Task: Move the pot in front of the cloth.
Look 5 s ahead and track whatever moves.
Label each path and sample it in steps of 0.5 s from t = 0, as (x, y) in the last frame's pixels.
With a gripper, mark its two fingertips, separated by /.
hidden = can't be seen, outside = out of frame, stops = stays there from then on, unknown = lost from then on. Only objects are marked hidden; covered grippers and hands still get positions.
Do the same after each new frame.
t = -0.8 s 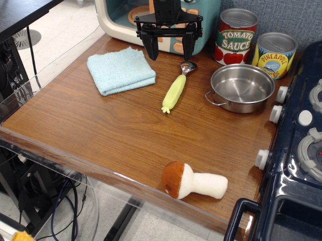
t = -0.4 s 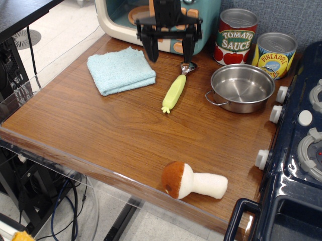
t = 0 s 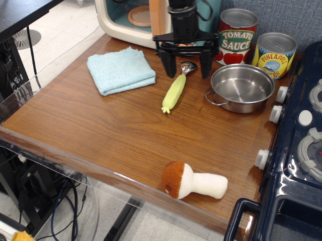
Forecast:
steel pot: (242, 88) (242, 88) (242, 88) (241, 89) (236, 95) (187, 82) (113, 84) (79, 96) (58, 103) stops
black robot gripper: (171, 77)/(205, 78) (186, 81)/(219, 82) (199, 84)/(224, 85) (207, 86)/(215, 87) (201, 92)/(209, 93) (151, 78)/(158, 79) (79, 82)/(85, 83) (45, 96)/(52, 97) (25, 108)/(32, 108) (16, 112)/(38, 111) (7, 113)/(42, 111)

